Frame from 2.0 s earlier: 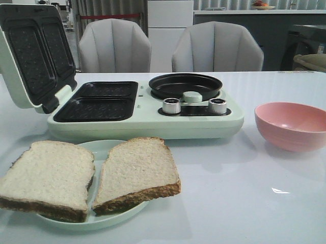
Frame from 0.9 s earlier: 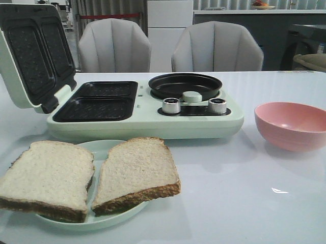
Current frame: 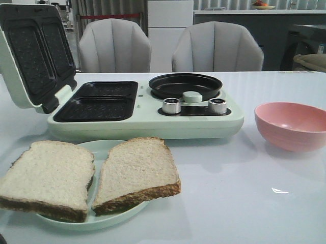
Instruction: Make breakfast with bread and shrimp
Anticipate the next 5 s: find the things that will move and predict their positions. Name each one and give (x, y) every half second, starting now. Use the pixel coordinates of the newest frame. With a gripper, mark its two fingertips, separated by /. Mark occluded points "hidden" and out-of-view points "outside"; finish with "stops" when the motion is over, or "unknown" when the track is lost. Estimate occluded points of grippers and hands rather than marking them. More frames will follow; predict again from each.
bread slice: (47, 180) (47, 180) (47, 180) (47, 180) (47, 180) (47, 180) (49, 179) (57, 174) (55, 133) (74, 64) (90, 45)
left gripper: outside outside outside outside outside (8, 155)/(3, 201) (29, 165)/(23, 196) (35, 167)/(32, 183) (28, 121)/(25, 133) (48, 48)/(45, 63) (72, 31)/(69, 47)

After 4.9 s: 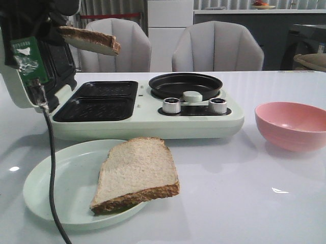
bread slice: (86, 40) (110, 67) (111, 81) (109, 84) stops
left gripper: (66, 25)/(63, 42) (95, 54)/(94, 69) (97, 72)/(95, 92) (95, 73)/(90, 98) outside outside outside outside outside outside outside

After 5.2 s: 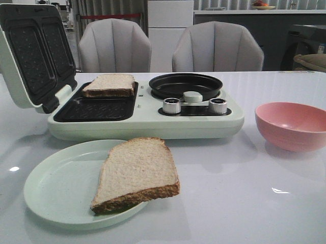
bread slice: (135, 175) (135, 175) (135, 175) (135, 175) (135, 175) (135, 167) (120, 112) (103, 85) (90, 95) (91, 101) (92, 102)
right gripper: outside outside (294, 105)/(312, 130) (232, 124)/(254, 147) (171, 143)/(196, 163) (150, 146)/(166, 156) (131, 82)/(147, 93) (113, 58)/(129, 70) (101, 72)/(118, 84) (106, 53)/(136, 70) (119, 23)/(156, 34)

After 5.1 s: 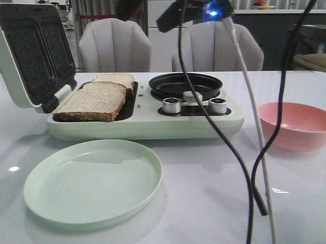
mint green sandwich maker lid: (35, 56) (35, 56) (35, 56) (35, 56) (35, 56) (35, 56) (35, 56) (35, 56) (35, 56) (47, 57) (79, 69)

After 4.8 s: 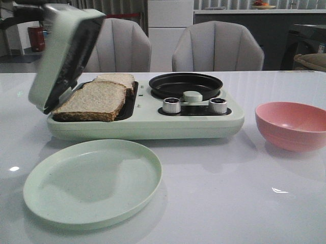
mint green sandwich maker lid: (66, 57) (98, 87) stops
left gripper: (59, 10)/(55, 18) (110, 70)/(102, 79) (105, 58)/(97, 67) outside outside outside outside outside outside outside outside

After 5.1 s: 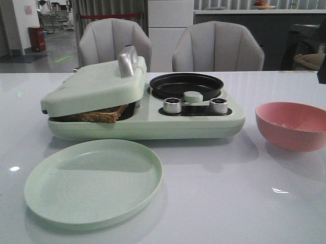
pink bowl: (294, 126) (294, 126) (289, 124) (285, 77) (246, 25) (211, 3) (196, 16) (189, 47) (186, 43) (188, 37) (199, 34)
shrimp: hidden hidden hidden (270, 75) (233, 34) (201, 13) (192, 35) (185, 73) (181, 82) (178, 89) (178, 89)
right gripper: (321, 81)/(325, 84) (298, 109)/(325, 113) (299, 126)/(315, 130) (305, 80)/(318, 84) (267, 28)/(279, 32) outside (200, 18)/(215, 24) (194, 63)/(207, 65) (191, 60)/(204, 61) (191, 52)/(203, 53) (197, 39)/(212, 43)

